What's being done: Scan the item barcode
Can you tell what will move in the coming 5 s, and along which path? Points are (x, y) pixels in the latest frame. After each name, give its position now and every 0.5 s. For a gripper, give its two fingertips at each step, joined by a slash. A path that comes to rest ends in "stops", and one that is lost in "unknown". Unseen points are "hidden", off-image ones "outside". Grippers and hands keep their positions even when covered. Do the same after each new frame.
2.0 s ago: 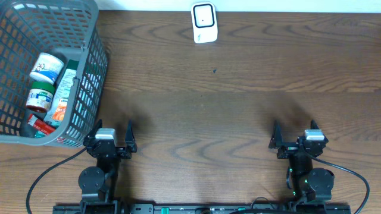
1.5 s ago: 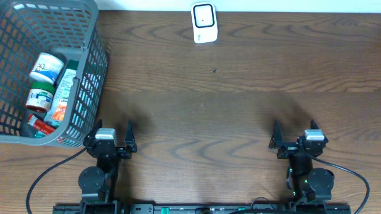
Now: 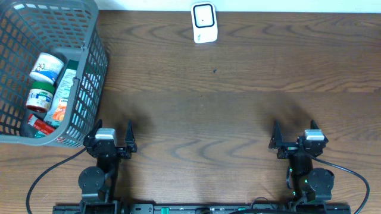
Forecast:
robot's left gripper: (103, 121)/(129, 121) (103, 121)/(129, 121) (103, 121)/(129, 121) (103, 121)/(129, 121) (106, 123)/(133, 126) (88, 112)/(122, 114) (51, 36)/(87, 31) outside/(29, 41) (16, 80)/(40, 67) (27, 96)/(50, 85) (35, 100)/(56, 91)

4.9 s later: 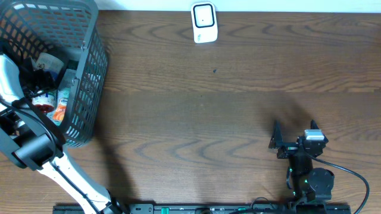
green-lidded jar: (44, 97) (43, 97) (46, 100) (21, 76) (19, 34) (164, 79) (235, 105) (251, 114) (262, 121) stops
robot's left gripper: (35, 101)/(56, 91) (34, 101)/(57, 91) (40, 107)/(61, 98) (22, 89)/(39, 79) (20, 45)/(45, 34) (175, 73)/(196, 75) (233, 110)/(250, 115) (245, 118)/(263, 117) (249, 121)/(275, 122) (250, 119)/(276, 123) (238, 80)/(268, 85)

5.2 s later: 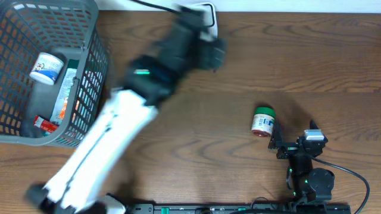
white tub with blue label: (46, 68) (46, 68) (46, 68) (46, 68) (50, 69) (53, 68) (39, 59) (44, 64) (116, 98) (202, 119) (220, 130)
robot's left gripper: (184, 40)/(218, 42) (1, 33)/(44, 21) (20, 52)/(54, 50) (34, 60)/(63, 63) (42, 62)/(70, 63) (45, 65)/(72, 63) (20, 41)/(46, 36) (4, 45)/(33, 32) (106, 78)/(130, 74) (202, 105)/(220, 111) (212, 110)/(234, 120)

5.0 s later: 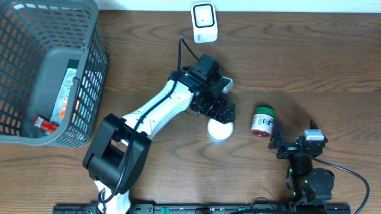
white tub with blue label: (220, 130) (220, 129) (220, 129) (221, 128) (227, 126) (233, 127) (233, 127) (233, 127) (233, 127) (235, 128) (240, 131)
robot's left gripper: (212, 110)/(234, 120) (200, 113)/(210, 116) (211, 125)/(211, 125) (209, 132)/(210, 132) (190, 136)/(191, 137) (225, 119)/(226, 119) (236, 132)/(237, 133) (240, 119)/(241, 120) (242, 113)/(243, 114) (242, 113)/(243, 113) (239, 108)/(240, 109)

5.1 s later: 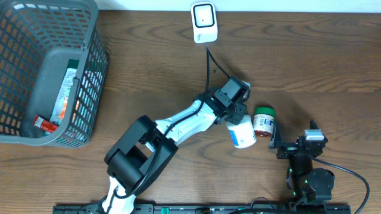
robot's left gripper: (237, 109)/(238, 110) (208, 84)/(213, 85) (211, 133)/(216, 135) (219, 132)/(223, 133) (227, 122)/(231, 123) (230, 119)/(234, 120) (213, 124)/(214, 124) (203, 125)/(204, 126) (215, 139)/(216, 139) (224, 137)/(225, 137) (222, 127)/(223, 128)

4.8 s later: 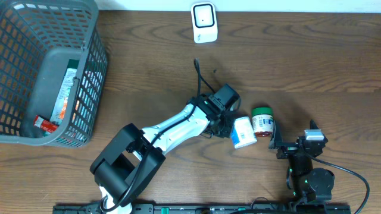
small orange packet: (68, 109) (68, 109) (68, 109) (68, 109) (68, 109) (69, 110) (67, 108) (47, 96) (53, 88) (123, 103) (176, 128)
robot's left gripper: (224, 131)/(225, 132) (217, 123)/(218, 123) (201, 97)/(209, 98) (28, 59)/(51, 42) (48, 108)/(65, 91) (65, 111)/(83, 98) (68, 104)/(72, 102) (58, 88)/(59, 88) (14, 61)/(15, 60) (133, 86)/(134, 86) (184, 110)/(187, 110)

